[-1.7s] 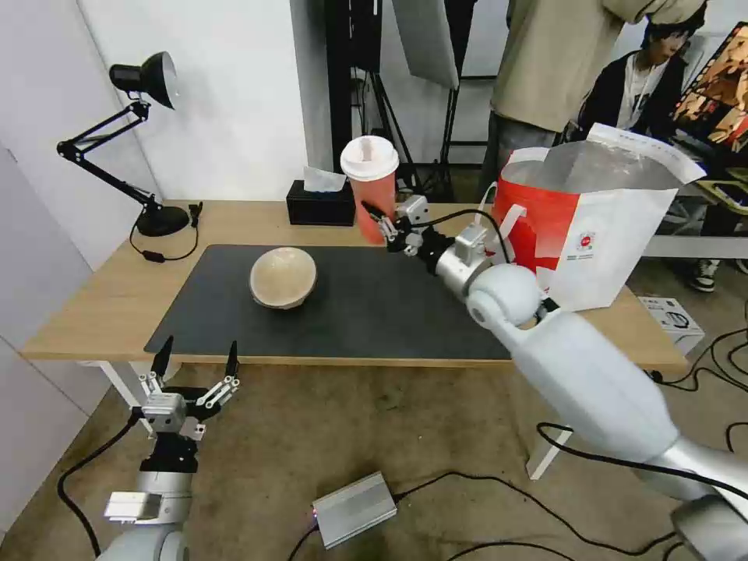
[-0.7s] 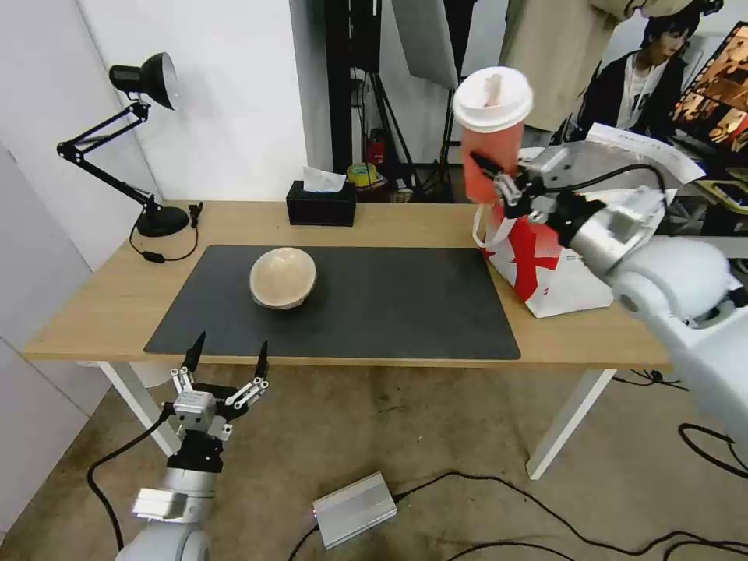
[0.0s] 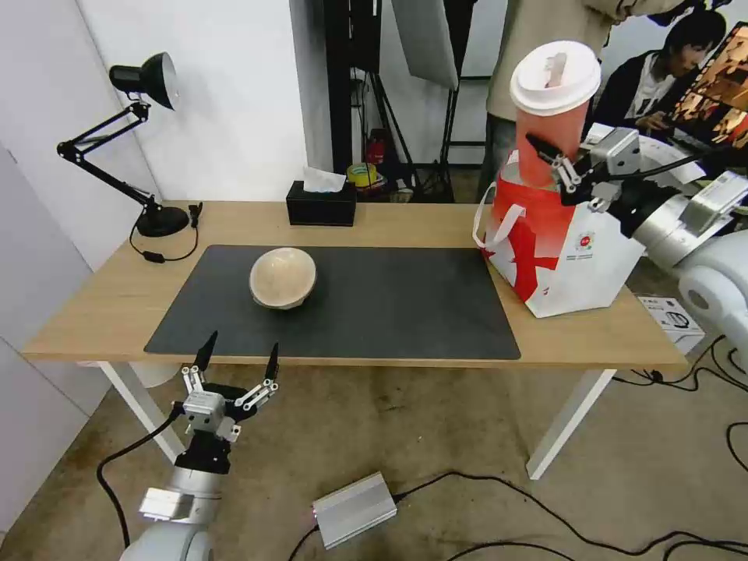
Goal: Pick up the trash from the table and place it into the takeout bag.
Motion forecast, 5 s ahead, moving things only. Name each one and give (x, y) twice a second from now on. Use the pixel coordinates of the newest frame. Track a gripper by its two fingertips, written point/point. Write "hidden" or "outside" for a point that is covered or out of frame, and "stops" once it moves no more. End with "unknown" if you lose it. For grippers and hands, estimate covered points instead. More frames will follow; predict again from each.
red cup with white lid: (553, 108) (590, 90) (617, 84) (629, 96) (616, 110) (604, 120) (593, 129) (589, 135) (585, 139) (578, 140) (571, 140)
robot's right gripper: (534, 134)/(533, 134) (575, 111)/(574, 112) (612, 105)/(611, 106) (630, 113)/(629, 114) (623, 127)/(622, 128) (610, 129)/(610, 130) (607, 139)/(606, 139) (603, 143)/(603, 144) (602, 148)/(601, 149) (593, 150)/(593, 150) (588, 145)/(588, 146)

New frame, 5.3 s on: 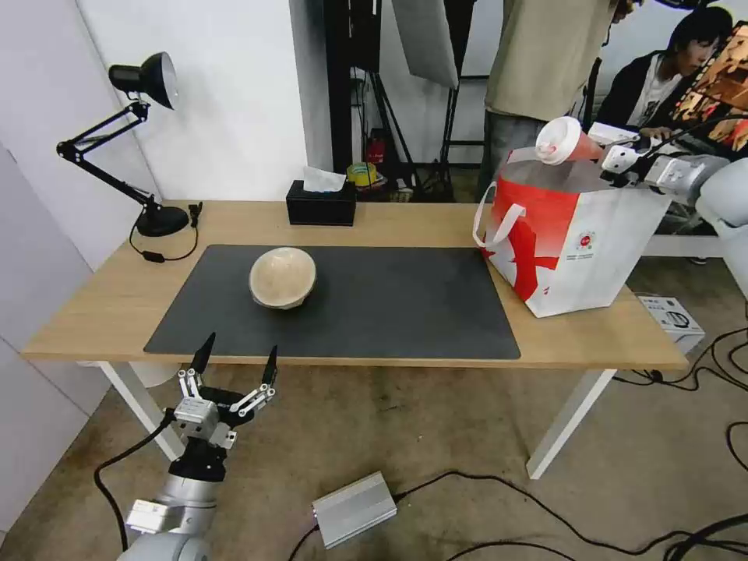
red cup with white lid: (569, 143) (572, 151) (570, 172) hidden hidden hidden hidden hidden hidden hidden hidden
robot's right gripper: (589, 149)/(588, 149) (596, 145)/(593, 151) (604, 129)/(586, 163) (612, 122)/(584, 173) (620, 116)/(591, 168) (634, 105)/(596, 159) (650, 107)/(589, 152) (626, 137)/(558, 168) (608, 168)/(540, 192) (585, 219)/(519, 238) (575, 262)/(508, 277)

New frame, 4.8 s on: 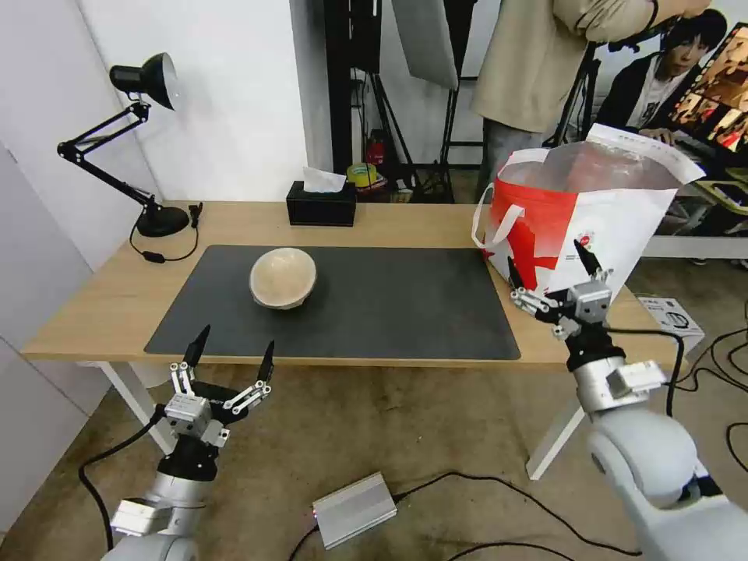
robot's left gripper: (207, 330)/(273, 345) (213, 332)/(278, 347) (210, 333)/(276, 347) (209, 329)/(274, 343) (210, 329)/(275, 342) (210, 330)/(274, 344) (213, 330)/(276, 344) (217, 324)/(279, 340) (214, 307)/(276, 328) (237, 294)/(295, 319) (256, 289)/(308, 318)
robot's right gripper: (577, 248)/(510, 263) (569, 279)/(502, 293) (554, 307)/(487, 322) (546, 321)/(481, 337) (544, 325)/(480, 342) (538, 327)/(476, 348) stops

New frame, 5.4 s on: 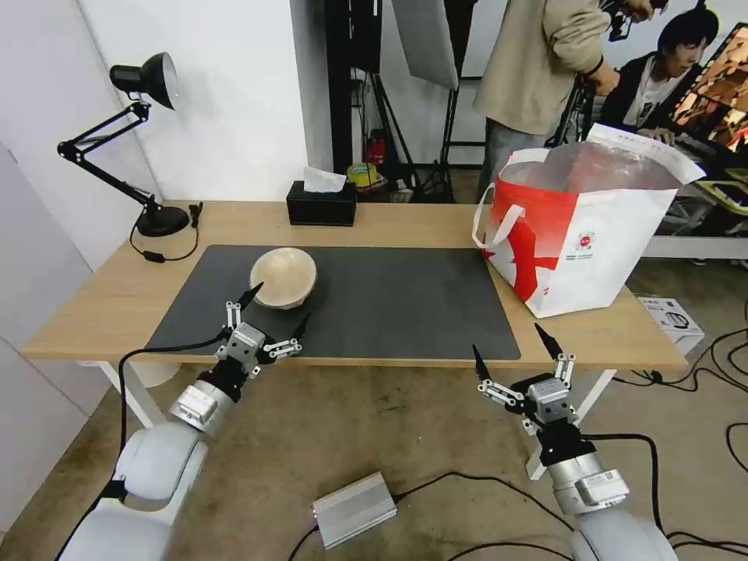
robot's left gripper: (260, 286)/(309, 316) (267, 278)/(312, 311) (278, 274)/(317, 310) (282, 271)/(318, 308) (270, 266)/(304, 303) (279, 265)/(312, 301) (280, 271)/(311, 306) (277, 275)/(307, 309) (276, 276)/(306, 310) (272, 277)/(302, 311) (279, 280)/(300, 304)

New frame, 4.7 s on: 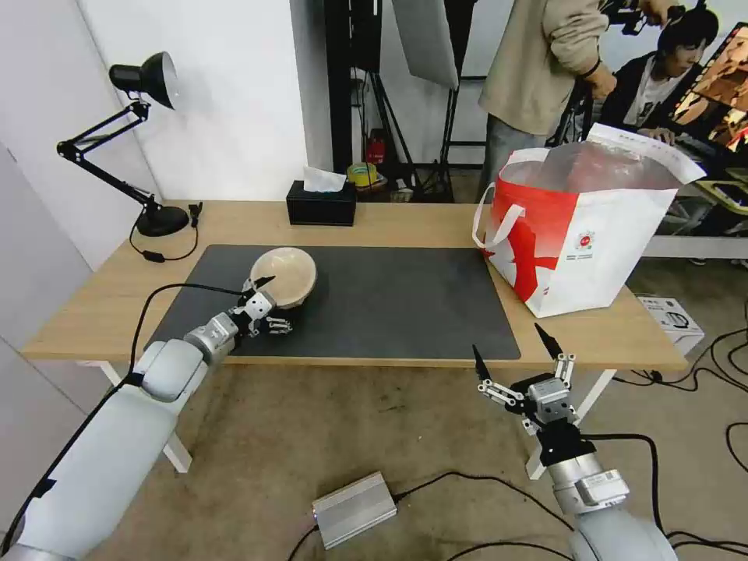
beige paper bowl: (283, 278) (282, 276) (279, 274) (280, 257) (282, 237) (293, 188) (339, 162) (388, 138) (430, 119) (472, 113) (501, 115)
robot's left gripper: (272, 277)/(301, 311) (284, 282)/(298, 299) (292, 292)/(293, 293) (294, 291)/(295, 292) (294, 268)/(295, 269) (308, 210)/(308, 211) (349, 177)/(350, 178) (401, 162)/(401, 163) (439, 141)/(440, 143) (484, 138)/(484, 139) (505, 145)/(505, 146)

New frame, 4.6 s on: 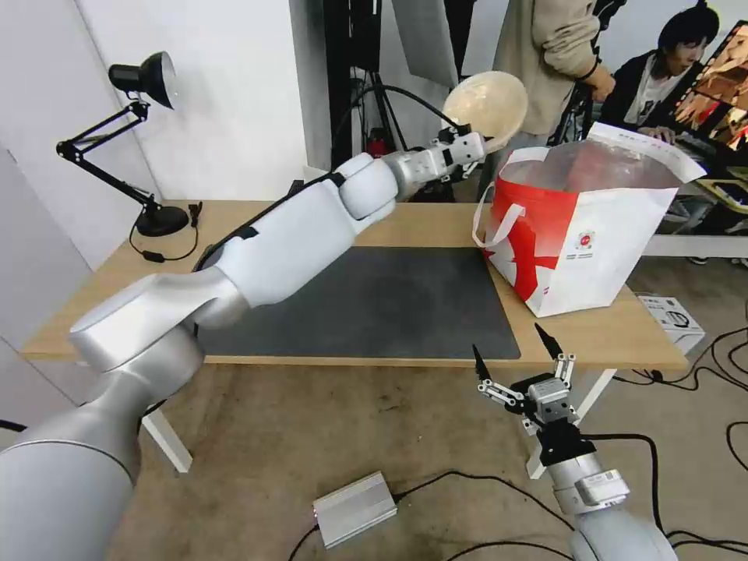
beige paper bowl: (485, 112) (506, 116) (528, 120) (528, 125) (525, 132) (524, 140) (523, 150) (523, 154) (526, 160) (545, 196) hidden
robot's left gripper: (493, 141)/(493, 142) (514, 145)/(514, 146) (531, 150)/(531, 151) (529, 157)/(529, 158) (522, 163)/(522, 164) (519, 172)/(518, 173) (517, 181)/(517, 182) (513, 184)/(513, 185) (515, 178)/(510, 193) (518, 161)/(504, 204) (518, 141)/(502, 193)

